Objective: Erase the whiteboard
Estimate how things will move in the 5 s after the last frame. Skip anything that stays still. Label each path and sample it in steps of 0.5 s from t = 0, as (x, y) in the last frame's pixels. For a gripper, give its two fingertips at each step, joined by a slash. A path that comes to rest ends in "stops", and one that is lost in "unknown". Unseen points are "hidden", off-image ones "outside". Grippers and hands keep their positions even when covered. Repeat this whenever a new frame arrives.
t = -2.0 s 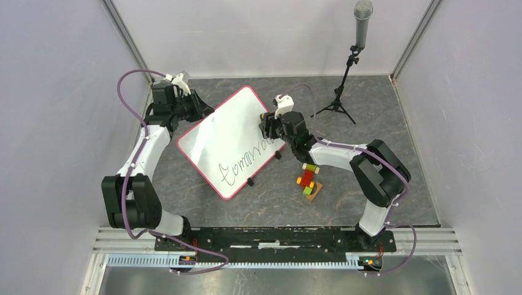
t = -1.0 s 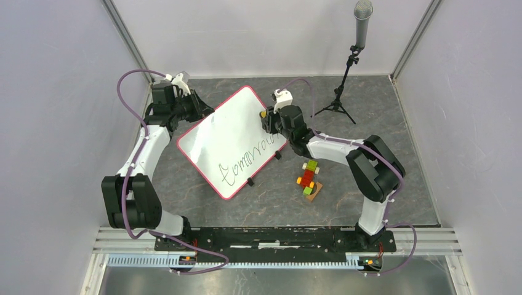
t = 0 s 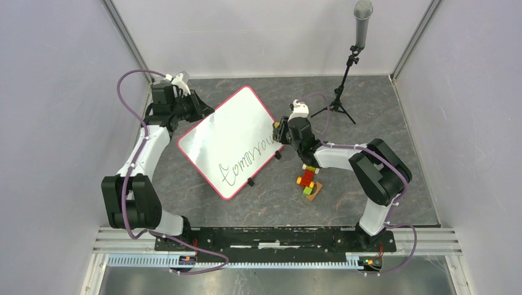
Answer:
yellow bone-shaped eraser: (277, 130) (251, 138) (279, 136) (250, 145) (259, 143) (264, 142) (240, 157) (250, 153) (255, 153) (251, 158) (235, 164)
robot's right gripper: (274, 131)/(280, 131) (249, 138)/(255, 137) (278, 137)/(283, 137) (250, 145)/(256, 143) (256, 143)/(262, 142) (264, 142)/(270, 141) (238, 158)/(243, 155) (260, 148)/(265, 147) (229, 164)/(235, 162) (248, 160)/(253, 158) (247, 161)/(253, 159)

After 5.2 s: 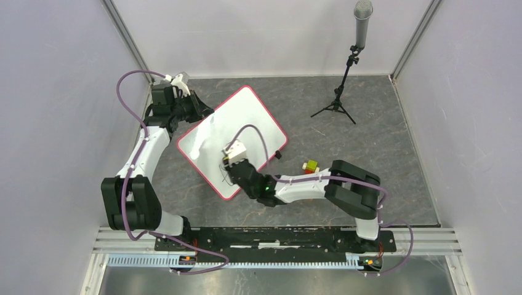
yellow bone-shaped eraser: (228, 165) (224, 173) (236, 169) (224, 184) (234, 176) (234, 184) (239, 174) (228, 160) (257, 135) (259, 125) (232, 115)
robot's right gripper: (228, 166)/(233, 162) (223, 171)/(228, 167) (236, 169)/(241, 165) (223, 181)/(228, 177) (238, 170)/(243, 167) (233, 181)/(238, 177) (230, 176)/(236, 173) (226, 161)/(232, 157) (258, 132)/(264, 131) (258, 126)/(264, 126) (230, 116)/(236, 114)

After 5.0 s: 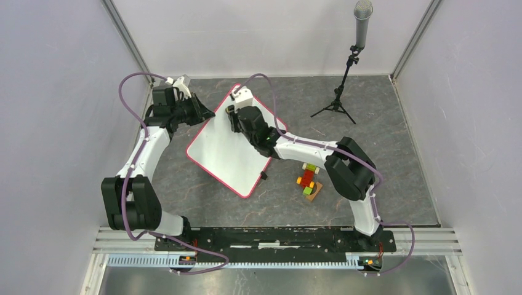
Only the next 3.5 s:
yellow bone-shaped eraser: (232, 115) (218, 136) (228, 159) (250, 169) hidden hidden (349, 167) (349, 167)
robot's left gripper: (213, 115)/(215, 114) (213, 116)/(214, 115) (213, 115)/(215, 115) (214, 115)/(216, 115) (212, 128)/(223, 124) (204, 129)/(220, 124) (191, 104)/(208, 106) (179, 115)/(195, 143)
robot's right gripper: (229, 116)/(235, 114) (212, 136)/(217, 132) (217, 163)/(220, 157) (275, 158)/(280, 154) (339, 151)/(347, 151) (336, 161)/(356, 159) (351, 122)/(381, 115) (408, 138)/(445, 131)

